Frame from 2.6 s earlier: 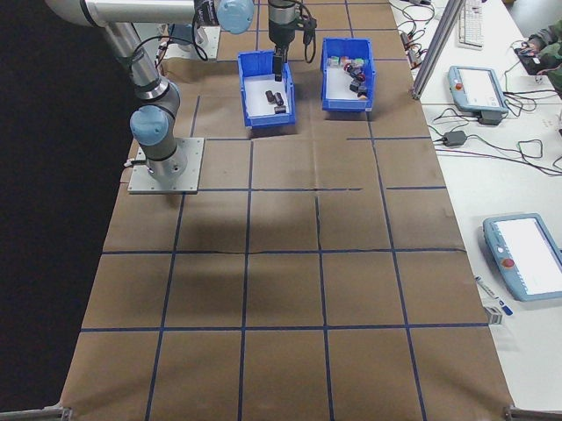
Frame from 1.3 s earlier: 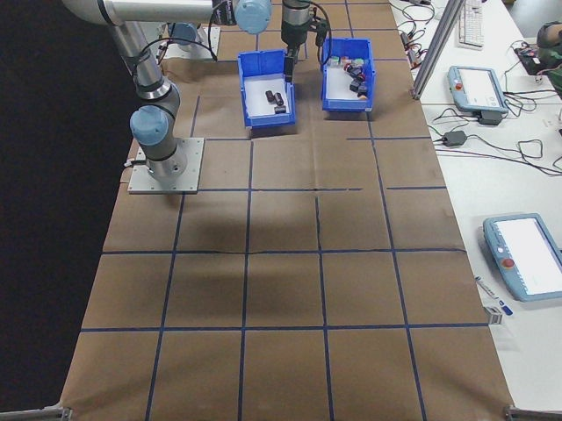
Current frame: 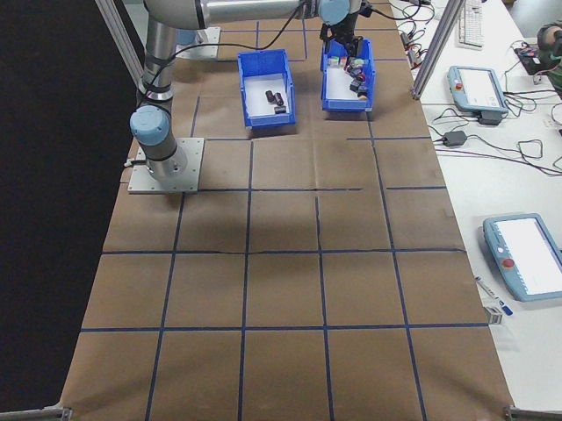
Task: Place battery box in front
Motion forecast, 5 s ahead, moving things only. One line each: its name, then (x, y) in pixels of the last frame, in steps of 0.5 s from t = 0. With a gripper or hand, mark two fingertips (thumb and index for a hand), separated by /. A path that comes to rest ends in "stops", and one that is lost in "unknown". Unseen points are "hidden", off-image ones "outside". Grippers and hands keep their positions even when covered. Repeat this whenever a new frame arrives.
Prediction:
blue bin with black batteries: (266, 89) (266, 89) (266, 89) (266, 89) (266, 89) (267, 89) (267, 89) (269, 89) (276, 86) (286, 79) (309, 55)
blue bin with colored push buttons: (348, 75) (348, 75) (348, 75) (348, 75) (351, 74) (358, 73) (365, 71) (374, 91) (368, 122) (343, 153) (325, 159)
right gripper: (354, 56)/(327, 50) (347, 51)/(320, 47) (339, 46)/(313, 45) (335, 53)/(310, 53) (336, 58)/(315, 58) (340, 56)/(326, 56) (344, 53)/(337, 53) (351, 73)/(346, 73) (343, 104)/(338, 103) (318, 132)/(313, 132) (299, 139)/(295, 138)
left gripper: outside outside (228, 49)/(252, 49) (230, 56)/(254, 56) (232, 64)/(255, 64) (233, 69)/(255, 69) (234, 75)/(255, 75) (239, 76)/(251, 76) (248, 70)/(252, 70) (258, 59)/(262, 59) (282, 37)/(286, 37)

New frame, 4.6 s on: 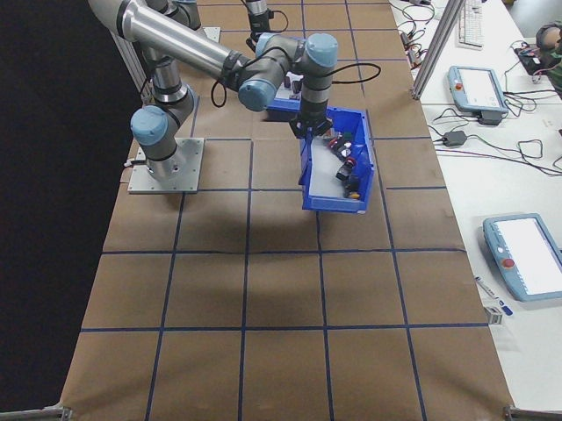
blue bin with black batteries: (289, 77) (316, 48) (336, 44) (352, 59) (355, 66) (355, 70) (355, 74) stops
blue bin with colored push buttons: (337, 160) (321, 159) (303, 154) (283, 148) (278, 135) (276, 119) (275, 104) (275, 98) stops
right gripper: (312, 139)/(306, 139) (295, 138)/(291, 137) (278, 133)/(273, 132) (260, 125)/(255, 124) (255, 112)/(251, 112) (254, 99)/(250, 98) (253, 85)/(249, 84) (254, 81)/(249, 80) (255, 78)/(249, 77) (262, 75)/(247, 74) (270, 71)/(245, 71)
left gripper: (260, 56)/(264, 56) (288, 31)/(293, 31) (311, 27)/(315, 27) (328, 40)/(332, 40) (325, 39)/(335, 39) (317, 35)/(334, 34) (309, 32)/(333, 30) outside outside outside outside

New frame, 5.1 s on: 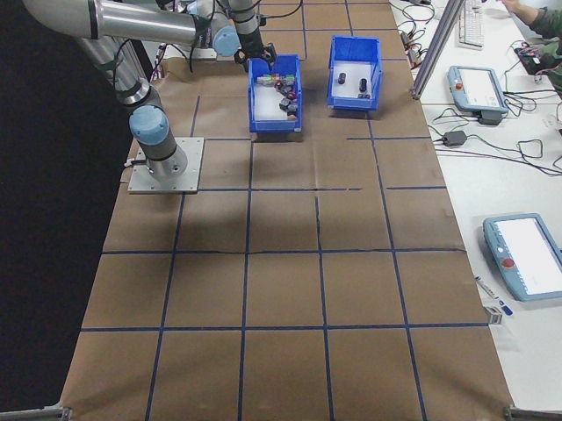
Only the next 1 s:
right gripper: (271, 70)/(245, 71) (287, 72)/(272, 70) (302, 75)/(298, 68)
person's hand: (504, 3)/(501, 1) (496, 3)/(491, 2) (487, 3)/(482, 3)

